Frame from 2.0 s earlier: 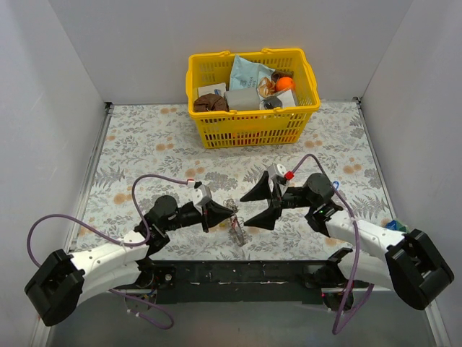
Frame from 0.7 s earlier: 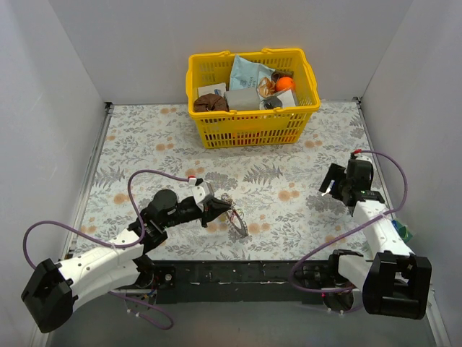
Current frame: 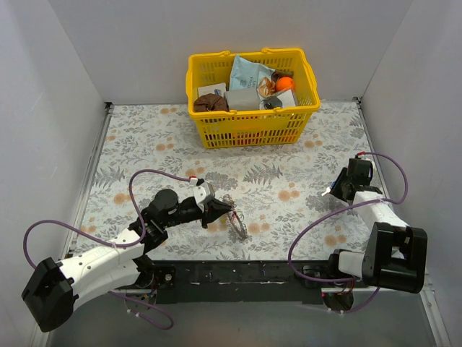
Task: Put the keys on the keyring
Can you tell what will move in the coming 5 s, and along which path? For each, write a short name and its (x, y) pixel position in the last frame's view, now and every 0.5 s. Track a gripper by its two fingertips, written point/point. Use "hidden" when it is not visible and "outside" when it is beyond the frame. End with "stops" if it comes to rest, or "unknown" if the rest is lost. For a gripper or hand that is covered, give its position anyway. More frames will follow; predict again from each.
key with blue tag: (331, 189) (331, 189) (331, 189) (331, 189) (331, 188) (314, 189) (288, 186) (275, 188) (267, 190) (256, 203) (252, 205)
robot's right gripper: (334, 191)/(342, 195) (335, 192)/(337, 193) (334, 190)/(338, 192) (332, 187)/(336, 189) (330, 187)/(330, 187) (315, 184)/(315, 184) (284, 179)/(284, 179) (273, 179)/(273, 179) (265, 185)/(265, 185) (254, 196)/(254, 196) (250, 198)/(250, 198)

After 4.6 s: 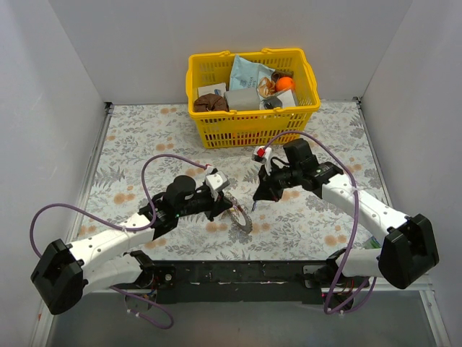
large metal keyring: (238, 214) (236, 217) (222, 226) (219, 233) (234, 229) (230, 231) (230, 231) stops
key with blue tag: (254, 205) (252, 205) (251, 204) (249, 205) (245, 211) (250, 213) (247, 217) (243, 220) stops
key with red tag: (236, 208) (232, 211) (221, 219) (227, 225) (234, 225) stops
key with yellow tag: (234, 211) (232, 213) (218, 220) hidden (234, 223) hidden hidden hidden hidden hidden hidden
robot's left gripper: (232, 204)/(233, 205) (232, 205)/(233, 206) (218, 212)/(219, 213) (230, 216)/(231, 217) (236, 215)/(236, 217) stops
robot's right gripper: (253, 198)/(253, 198) (250, 198)/(250, 198) (249, 197)/(249, 197) (247, 198)/(247, 198) (242, 202)/(242, 202) (246, 207)/(246, 207) (245, 212)/(245, 212) (241, 214)/(241, 214) stops

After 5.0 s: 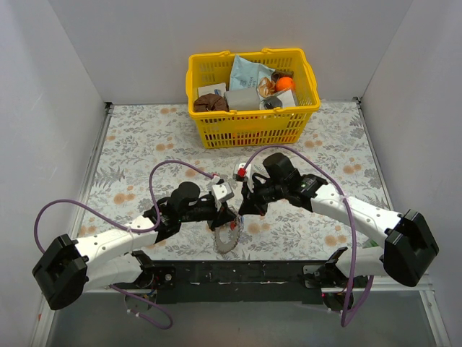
large metal keyring: (227, 231) (227, 231) (227, 231) (230, 231) (235, 229) (239, 234) stops
key with blue tag: (241, 219) (241, 219) (240, 219) (240, 221) (240, 222) (242, 226) stops
robot's right gripper: (238, 212)/(238, 212) (240, 211)/(240, 211) (238, 212)/(238, 212) (240, 214)/(241, 208) (242, 215)/(247, 194) (245, 213)/(245, 196) (244, 218)/(243, 211) (243, 219)/(242, 214) (241, 221)/(240, 216) stops

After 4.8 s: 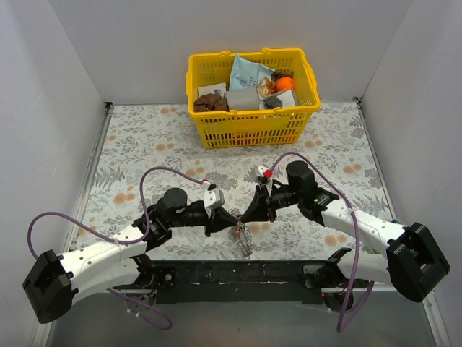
key with blue tag: (245, 228) (243, 223) (245, 224) (248, 230) (248, 231) (248, 231) (249, 227) (250, 218) (247, 216) stops
key with yellow tag: (240, 228) (241, 223) (246, 224) (251, 228) (248, 229) (247, 229) (247, 227) (243, 223) (236, 220) stops
robot's left gripper: (238, 221)/(238, 223) (236, 204)/(241, 219) (237, 198)/(243, 215) (241, 209)/(243, 225) (244, 217)/(245, 224) (245, 220)/(246, 222) (245, 217)/(246, 219) (242, 212)/(243, 214) (238, 211)/(239, 213) stops
robot's right gripper: (240, 220)/(240, 220) (240, 214)/(240, 214) (244, 215)/(244, 215) (246, 222)/(246, 222) (246, 223)/(246, 223) (246, 222)/(246, 222) (246, 220)/(245, 216) (244, 212)/(245, 197) (249, 203)/(249, 191) (248, 208)/(247, 200) (246, 207)/(246, 202)

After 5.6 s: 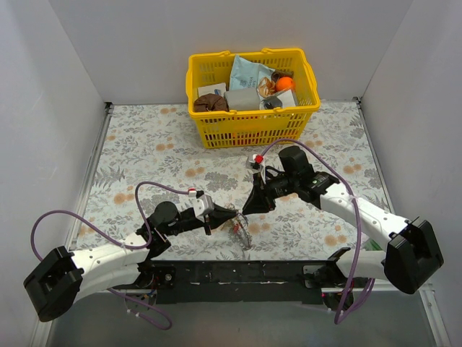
robot's right gripper: (242, 212)/(242, 210) (243, 215)/(243, 211) (242, 214)/(241, 205) (241, 220)/(240, 211) (241, 221)/(240, 219) (241, 222)/(241, 221) (243, 225)/(243, 221) (243, 217)/(243, 202) (241, 219)/(242, 209) (241, 219)/(241, 215) (241, 218)/(241, 218)

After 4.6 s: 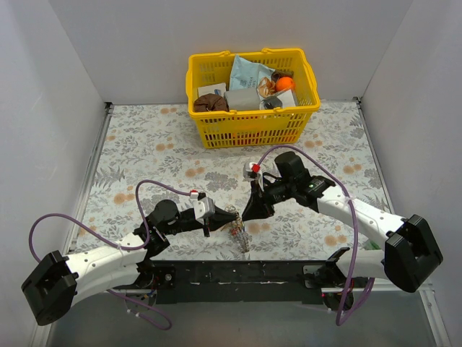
large metal keyring: (239, 230) (239, 230) (239, 231) (238, 231) (238, 231) (240, 233) (240, 233) (238, 233) (242, 231) (246, 237) (248, 234)
key with blue tag: (241, 226) (241, 226) (240, 226) (240, 226) (240, 226) (241, 229) (241, 229) (241, 229) (247, 225) (252, 229) (251, 229)
key with red tag: (235, 230) (234, 230) (234, 231) (234, 231) (235, 231) (236, 233) (237, 233) (235, 235) (241, 227) (244, 231) (246, 230)
key with yellow tag: (236, 225) (236, 225) (236, 226) (236, 226) (235, 226) (239, 227) (240, 228) (244, 228) (249, 226) (256, 231) (254, 229)
robot's left gripper: (236, 216)/(237, 218) (236, 216)/(237, 218) (236, 217)/(237, 219) (237, 217)/(237, 219) (238, 217)/(238, 218) (239, 218)/(239, 220) (239, 218)/(239, 220) (238, 219)/(239, 220) (241, 200)/(244, 216) (243, 214)/(244, 224) (248, 220)/(248, 222)

